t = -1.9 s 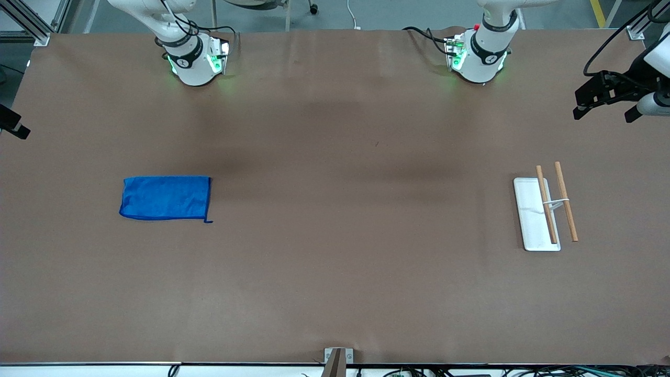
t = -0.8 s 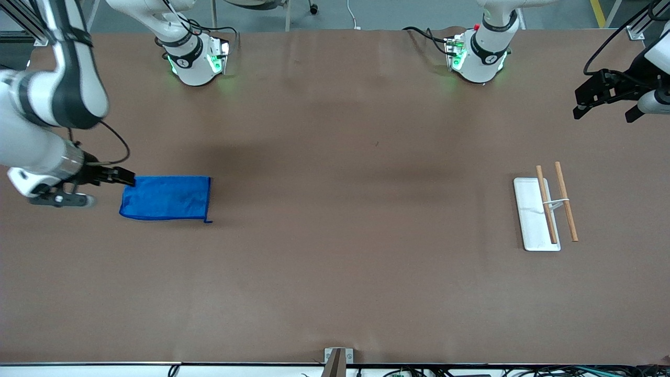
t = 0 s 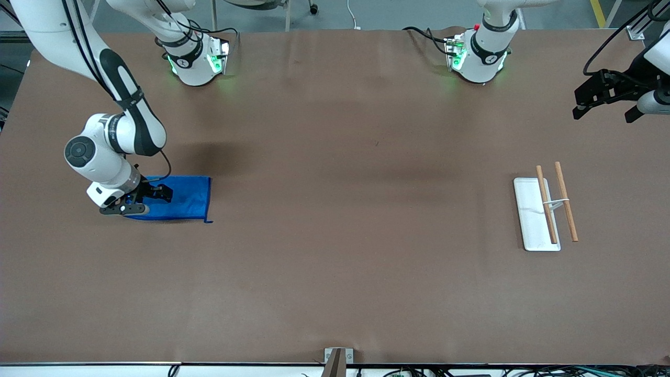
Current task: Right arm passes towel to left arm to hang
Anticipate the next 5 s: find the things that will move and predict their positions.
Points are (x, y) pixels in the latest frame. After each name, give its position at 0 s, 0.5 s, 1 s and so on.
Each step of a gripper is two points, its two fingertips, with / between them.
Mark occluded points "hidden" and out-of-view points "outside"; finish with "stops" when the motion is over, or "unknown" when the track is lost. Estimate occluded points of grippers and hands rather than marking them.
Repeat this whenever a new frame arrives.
blue towel: (165, 198) (165, 198) (165, 198) (165, 199) (165, 198) (169, 195) (235, 185) (319, 172) (369, 153) (406, 147) (416, 146)
left gripper: (172, 190)/(170, 201) (172, 190)/(170, 200) (172, 190)/(170, 199) (167, 190)/(166, 196) (154, 189)/(153, 194) (159, 188)/(159, 193) (227, 176)/(227, 181) (313, 161)/(313, 166) (368, 141)/(368, 146) (408, 135)/(408, 139) (419, 134)/(419, 138)
right gripper: (576, 117)/(628, 120) (576, 117)/(628, 120) (576, 117)/(628, 120) (576, 117)/(628, 120) (576, 117)/(628, 120) (576, 117)/(628, 120) (539, 131)/(580, 139) (491, 149)/(518, 164) (470, 158)/(478, 174) (462, 155)/(453, 170) (464, 149)/(443, 163)

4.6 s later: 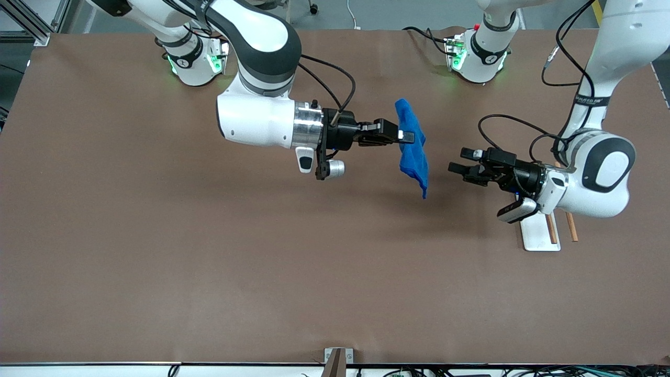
blue towel: (412, 148) (416, 146) (415, 146) (414, 146) (415, 147) (418, 149) (420, 151) (420, 154) (428, 175) (472, 175) (480, 189)
left gripper: (415, 135)/(415, 139) (421, 133)/(421, 137) (421, 133)/(421, 137) (421, 133)/(421, 137) (420, 134)/(420, 138) (420, 135)/(420, 139) (420, 135)/(420, 139) (418, 138)/(418, 143) (370, 158)/(369, 164) (284, 181)/(284, 187) (186, 194)/(185, 202)
right gripper: (462, 153)/(449, 168) (465, 148)/(441, 162) (446, 148)/(427, 170) (438, 148)/(425, 173) (433, 149)/(427, 176) (434, 153)/(430, 175) (435, 157)/(433, 171) (437, 158)/(437, 167) (451, 158)/(451, 165) (472, 163)/(472, 169) (483, 179)/(483, 184)

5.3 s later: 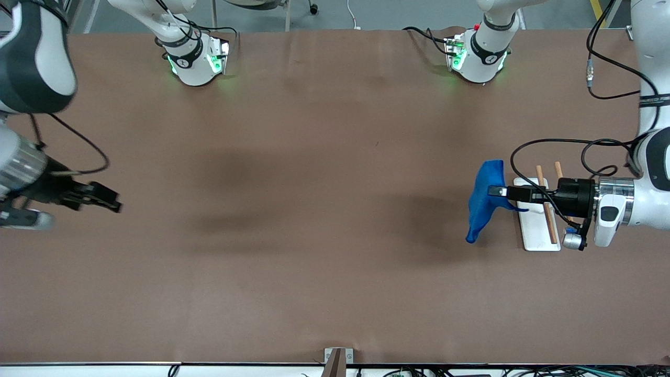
blue towel: (485, 198) (500, 205) (522, 208) (545, 209) (562, 206) (573, 204) (569, 204) (557, 206) (546, 207) stops
left gripper: (120, 203)/(118, 212) (50, 175)/(46, 183) (25, 138)/(20, 146) (28, 126)/(23, 133) (39, 128)/(35, 136) (37, 128)/(33, 136) (36, 128)/(32, 136) (38, 128)/(33, 136) (34, 125)/(30, 133) (27, 118)/(23, 127) (27, 118)/(23, 127)
right gripper: (490, 190)/(490, 194) (518, 195)/(518, 199) (545, 197)/(545, 201) (575, 195)/(575, 199) (599, 192)/(599, 196) (614, 190)/(614, 194) (608, 192)/(608, 196) (607, 196)/(607, 202) (609, 191)/(610, 198) (609, 173)/(611, 181) (598, 144)/(632, 147)

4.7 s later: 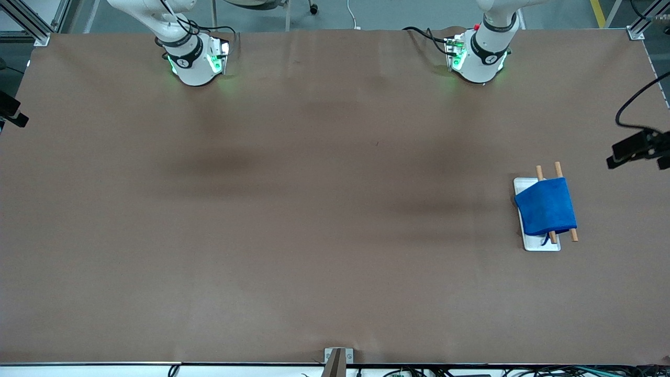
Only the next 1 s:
right gripper: (607, 161)/(610, 169) (592, 131)/(647, 132) (582, 114)/(635, 112)

